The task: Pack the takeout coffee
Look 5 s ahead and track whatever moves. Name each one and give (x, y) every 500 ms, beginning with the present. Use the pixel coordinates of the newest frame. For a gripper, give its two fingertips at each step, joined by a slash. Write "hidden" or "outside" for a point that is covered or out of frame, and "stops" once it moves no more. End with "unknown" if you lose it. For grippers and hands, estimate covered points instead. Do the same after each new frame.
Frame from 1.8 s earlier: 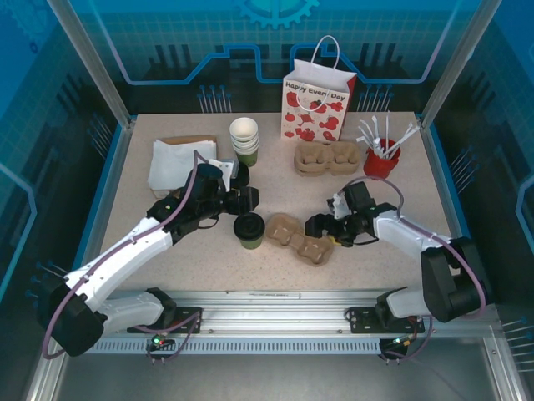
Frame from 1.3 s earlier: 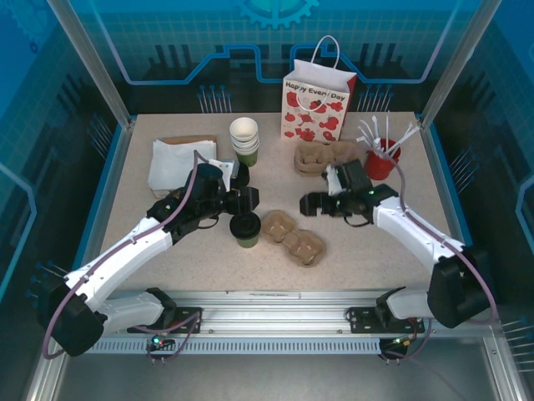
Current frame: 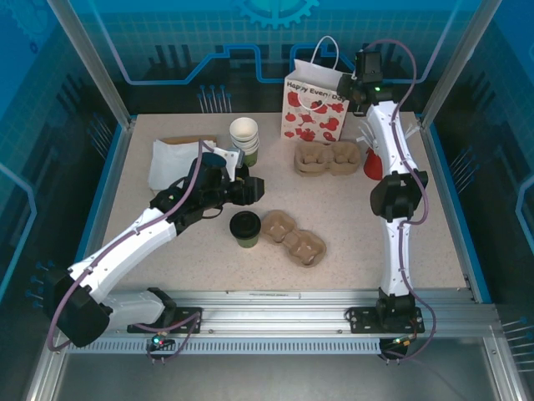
red and white paper bag: (316, 103) (325, 99) (334, 95) (334, 68) (339, 106) (348, 151) (356, 195) (363, 201) (368, 201) (357, 198) (346, 194)
robot's left gripper: (242, 181)/(262, 184) (243, 181)/(263, 184) (243, 182)/(263, 185) (240, 180)/(260, 184) (240, 180)/(259, 184) (241, 185)/(260, 189) (245, 190)/(264, 194) (278, 204)/(295, 213) (316, 217)/(332, 235) (318, 203)/(335, 219) (294, 184)/(313, 197)
robot's right gripper: (343, 86)/(351, 89) (350, 84)/(351, 84) (351, 70)/(351, 70) (364, 35)/(364, 35) (372, 62)/(372, 62) (371, 127)/(372, 127) (387, 159)/(387, 160) (389, 167)/(403, 174) (402, 176)/(428, 183) (385, 185)/(409, 194) (363, 184)/(383, 197)

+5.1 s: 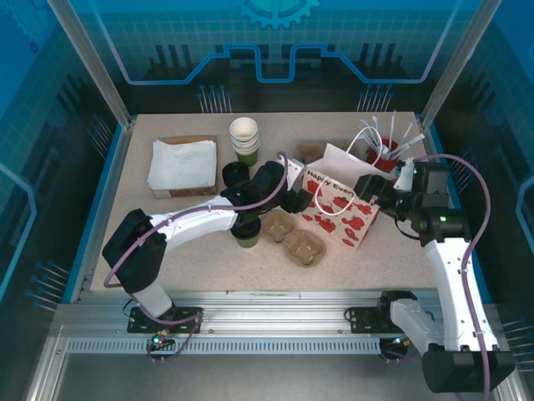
brown pulp cup carrier: (293, 238) (293, 238) (293, 238) (293, 238) (293, 238) (292, 238) (289, 233) (283, 226) (278, 218) (262, 205) (288, 164)
robot's left gripper: (289, 182)/(308, 194) (270, 180)/(291, 191) (226, 176)/(249, 180) (217, 181)/(240, 183) (218, 181)/(241, 183) (218, 183)/(241, 185) (219, 184)/(242, 187) (219, 185)/(242, 187) (214, 183)/(238, 184) (185, 174)/(213, 172) (207, 168)/(227, 167)
robot's right gripper: (358, 185)/(377, 197) (360, 183)/(388, 189) (290, 252)/(304, 229) (287, 251)/(298, 235) (287, 243)/(297, 232) (287, 245)/(296, 235) (287, 244)/(295, 235) (291, 241)/(297, 234) (286, 226)/(293, 219) (253, 210)/(260, 202) (281, 169)/(289, 161)

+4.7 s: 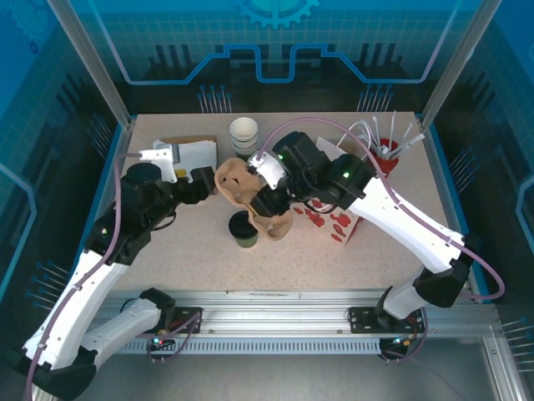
brown pulp cup carrier: (253, 199) (311, 140) (350, 139) (360, 141) (350, 137) (332, 137) (334, 140) (336, 143) (337, 147) (338, 151) (338, 156)
robot's left gripper: (186, 172)/(211, 169) (226, 162)/(245, 162) (294, 146)/(312, 155) (309, 148)/(320, 155) (312, 150)/(315, 152) (309, 147)/(309, 147) stops
robot's right gripper: (253, 204)/(260, 196) (310, 150)/(319, 143) (347, 144)/(358, 140) (355, 146)/(366, 143) (347, 143)/(357, 139) (332, 143)/(339, 137) (334, 145)/(340, 139) (333, 153)/(340, 148) (338, 158)/(345, 154) stops

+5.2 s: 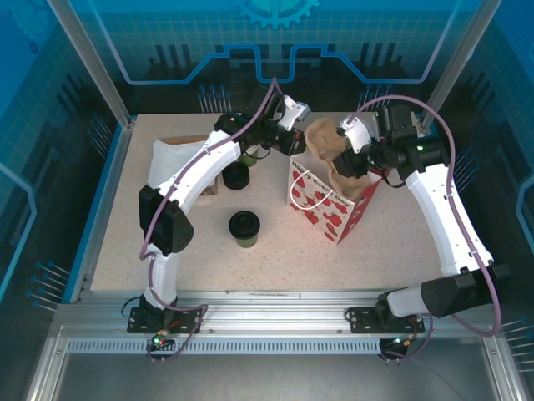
brown pulp cup carrier: (337, 159) (340, 166) (339, 170) (338, 172) (338, 175) (338, 179) stops
robot's left gripper: (306, 146)/(307, 146) (305, 146)/(306, 146) (305, 146)/(305, 146) (302, 146)/(305, 147) (300, 144)/(304, 146) (297, 141)/(302, 143) (289, 146)/(299, 151) (290, 154)/(298, 158) stops
robot's right gripper: (335, 163)/(342, 158) (338, 173)/(345, 168) (334, 177)/(341, 172) (336, 179)/(343, 174) (337, 179)/(343, 174) (335, 183)/(341, 178) stops

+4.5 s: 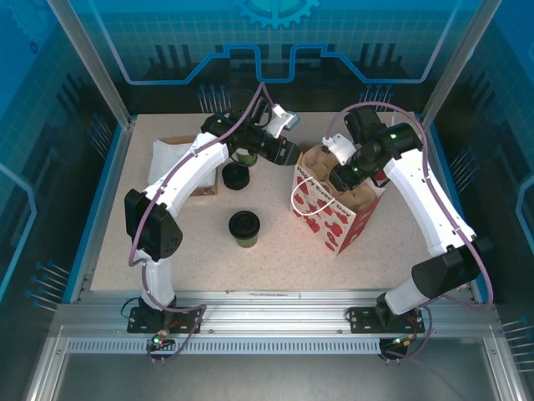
red and white paper bag: (335, 197) (335, 198) (335, 199) (335, 200) (335, 201) (335, 201) (334, 201) (332, 201) (328, 200) (323, 198) (319, 197)
brown pulp cup carrier: (338, 179) (339, 180) (340, 182) (339, 183) (338, 186) (337, 187) (335, 191) (331, 196) (326, 202) (321, 208) (317, 214)
robot's left gripper: (293, 156)/(300, 159) (291, 154)/(298, 157) (291, 154)/(298, 157) (291, 153)/(298, 156) (290, 152)/(298, 155) (289, 152)/(298, 155) (288, 152)/(298, 156) (278, 136)/(294, 143) (253, 151)/(272, 156) (244, 160)/(264, 165) (243, 161)/(263, 166)
robot's right gripper: (336, 183)/(342, 178) (338, 184)/(344, 179) (338, 187)/(344, 182) (337, 188)/(343, 183) (337, 190)/(343, 185) (337, 191)/(343, 187) (334, 193)/(340, 189) (330, 198)/(336, 194) (321, 207)/(327, 203) (311, 215)/(317, 210) (309, 221)/(316, 216)

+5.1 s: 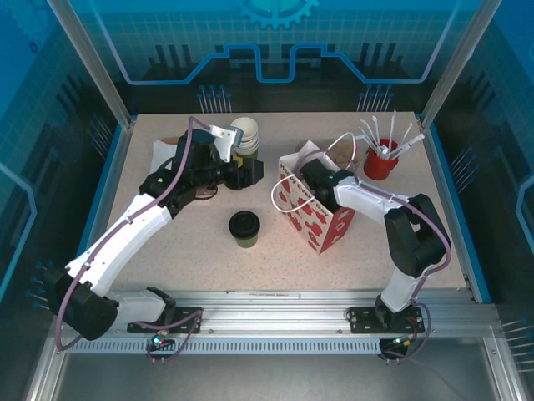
green coffee cup with black lid: (244, 229) (244, 229) (244, 229) (244, 229) (244, 229) (244, 229) (244, 229) (246, 230) (256, 236) (262, 239) (264, 239)
robot's left gripper: (243, 161)/(263, 166) (243, 165)/(263, 169) (241, 165)/(261, 169) (238, 171)/(259, 175) (207, 187)/(227, 184) (181, 202)/(199, 191) (181, 203)/(200, 193) stops
robot's right gripper: (308, 220)/(315, 215) (304, 219)/(314, 211) (301, 216)/(317, 204) (300, 191)/(318, 178) (282, 182)/(302, 161) (232, 230)/(247, 202) (234, 233)/(250, 209) (238, 233)/(250, 215) (249, 238)/(261, 221) (255, 243)/(268, 223) (256, 243)/(270, 224)

